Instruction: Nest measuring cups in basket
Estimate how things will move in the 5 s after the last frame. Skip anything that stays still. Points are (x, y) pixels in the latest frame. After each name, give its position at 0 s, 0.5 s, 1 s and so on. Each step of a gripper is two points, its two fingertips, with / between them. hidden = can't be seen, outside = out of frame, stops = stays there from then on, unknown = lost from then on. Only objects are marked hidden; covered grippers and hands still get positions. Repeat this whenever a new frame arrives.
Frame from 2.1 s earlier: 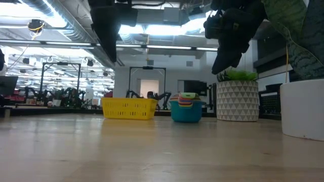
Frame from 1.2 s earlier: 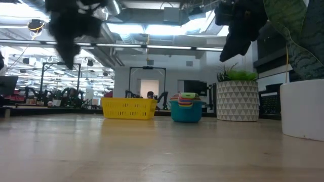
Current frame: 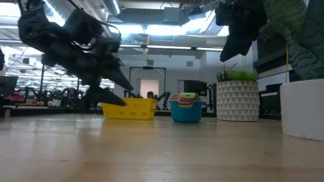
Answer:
robot's left gripper: (125, 104)/(131, 91) (156, 110)/(163, 96) (168, 107)/(173, 91) (178, 104)/(184, 89) (178, 107)/(185, 92) (182, 105)/(189, 90) (182, 109)/(190, 94) (182, 108)/(190, 94) stops
robot's right gripper: (222, 62)/(222, 65) (220, 78)/(220, 80) (219, 85)/(219, 87) (213, 94)/(214, 95) (198, 114)/(199, 114) (191, 121)/(193, 121) (185, 114)/(187, 115) (183, 110)/(184, 111) (184, 111)/(185, 113) (198, 117)/(199, 118) (192, 102)/(192, 105)

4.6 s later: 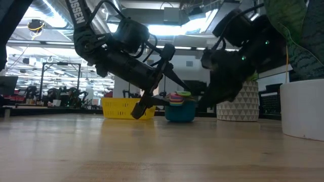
stack of colorful measuring cups: (180, 107) (180, 107) (180, 107) (180, 106) (180, 102) (179, 97) (182, 63) (155, 69) (127, 76) (119, 82) (125, 87)
robot's left gripper: (183, 107)/(191, 92) (183, 107)/(191, 92) (183, 107)/(191, 91) (184, 106)/(191, 91) (185, 103)/(190, 94) (190, 92)/(193, 85) (193, 55)/(194, 48) (162, 36)/(163, 29) (125, 68)/(126, 61) (121, 78)/(123, 71) (129, 79)/(131, 72)
robot's right gripper: (198, 111)/(199, 113) (188, 100)/(189, 103) (186, 100)/(187, 102) (187, 100)/(187, 102) (192, 105)/(192, 107) (195, 108)/(195, 111) (196, 110)/(196, 112) (197, 111)/(197, 113) (196, 109)/(196, 111) stops

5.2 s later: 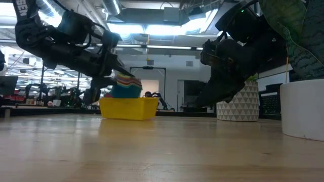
stack of colorful measuring cups: (127, 89) (127, 92) (128, 93) (130, 95) (131, 95) (131, 94) (131, 98) (131, 100) stops
robot's left gripper: (132, 84)/(134, 77) (136, 87)/(138, 80) (135, 89)/(138, 82) (134, 91)/(139, 80) (133, 89)/(137, 78) (131, 88)/(135, 76) (125, 93)/(131, 82) (124, 94)/(130, 82) (122, 83)/(127, 71) (100, 94)/(108, 84) (86, 110)/(95, 101)
robot's right gripper: (195, 108)/(195, 111) (195, 108)/(195, 111) (195, 108)/(195, 111) (195, 108)/(195, 111) (195, 108)/(195, 111) (195, 108)/(195, 111) (195, 108)/(195, 111) (195, 109)/(195, 111) (195, 108)/(195, 111) (194, 107)/(194, 109) (171, 83)/(172, 85)

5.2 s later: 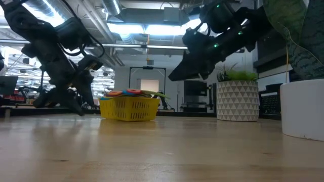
stack of colorful measuring cups: (130, 102) (130, 102) (130, 102) (130, 102) (129, 102) (129, 102) (129, 102) (128, 102) (126, 102) (120, 102) (120, 102)
yellow plastic basket: (130, 109) (130, 109) (130, 109) (130, 109) (130, 109) (130, 109) (130, 109) (127, 109) (121, 109) (117, 109) (117, 109)
robot's left gripper: (84, 114)/(93, 107) (88, 112)/(97, 105) (90, 110)/(100, 101) stops
robot's right gripper: (169, 81)/(171, 82) (171, 92)/(173, 93) (167, 102)/(169, 103) (160, 101)/(162, 103) (157, 97)/(159, 98) (159, 98)/(161, 99) (161, 106)/(162, 107) (152, 105)/(154, 106) (152, 99)/(154, 100) (146, 101)/(148, 103) (145, 100)/(147, 102)

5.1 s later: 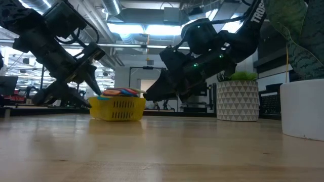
robot's left gripper: (92, 107)/(102, 98) (96, 103)/(105, 93) (86, 108)/(96, 98) (89, 113)/(100, 103) (108, 104)/(118, 94) (109, 94)/(118, 83) (81, 115)/(88, 108) (92, 111)/(99, 106) (88, 112)/(95, 106) (100, 113)/(107, 105) (114, 113)/(121, 107)
robot's right gripper: (144, 99)/(146, 101) (133, 84)/(135, 87) (137, 83)/(139, 86) (143, 100)/(145, 101) (138, 95)/(141, 96) (140, 94)/(142, 96) (147, 93)/(149, 94) (146, 100)/(149, 101) stops

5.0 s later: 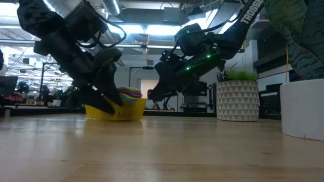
stack of colorful measuring cups: (122, 101) (127, 102) (130, 102) (130, 102) (130, 102) (133, 102) (136, 103) stops
yellow plastic basket: (115, 109) (117, 108) (117, 108) (117, 108) (117, 108) (120, 108) stops
robot's left gripper: (114, 113)/(121, 107) (124, 105)/(131, 100) (125, 103)/(130, 95) (124, 74)/(128, 67) (105, 79)/(111, 77) (96, 101)/(102, 100) (92, 109)/(97, 106) (80, 102)/(85, 99) (98, 45)/(97, 37) (92, 30)/(90, 25) (89, 49)/(86, 46)
robot's right gripper: (149, 100)/(151, 100) (155, 83)/(157, 84) (157, 79)/(159, 80) (158, 80)/(159, 82) (157, 80)/(159, 81) (157, 80)/(159, 82) (158, 81)/(159, 82) (157, 79)/(158, 81) (150, 43)/(150, 46) (163, 16)/(162, 20) (174, 0)/(173, 5)

